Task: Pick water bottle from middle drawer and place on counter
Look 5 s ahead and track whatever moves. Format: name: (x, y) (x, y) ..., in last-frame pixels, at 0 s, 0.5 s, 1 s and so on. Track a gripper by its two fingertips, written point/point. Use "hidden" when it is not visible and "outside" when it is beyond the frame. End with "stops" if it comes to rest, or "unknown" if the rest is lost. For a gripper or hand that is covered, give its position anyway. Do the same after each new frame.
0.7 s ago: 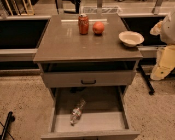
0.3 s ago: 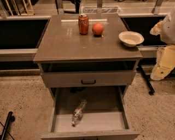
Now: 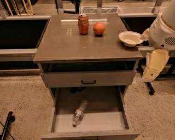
robot gripper with yellow fingers: (141, 38)/(145, 80) (121, 59)/(129, 99) (107, 69)/(118, 108) (95, 75)/(109, 111) (83, 79)/(99, 113) (75, 82)/(92, 114) (74, 84)/(92, 113) (73, 95)/(93, 115) (72, 100)/(93, 116) (71, 103)/(91, 115) (73, 106)/(87, 114)

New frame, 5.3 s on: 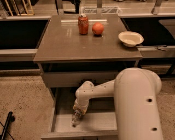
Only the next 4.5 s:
clear plastic water bottle: (79, 112) (81, 109) (83, 103) (81, 89) (81, 68) (80, 54) (79, 43) (79, 35) (78, 33) (76, 37)
robot gripper with yellow fingers: (74, 108)/(83, 114) (76, 104)/(85, 111) (79, 97)/(88, 107) (78, 82)/(87, 93) (77, 60)/(85, 73) (76, 47)/(84, 60) (76, 35)/(82, 48) (76, 28)/(81, 41) (76, 27)/(80, 40) (74, 19)/(82, 47)

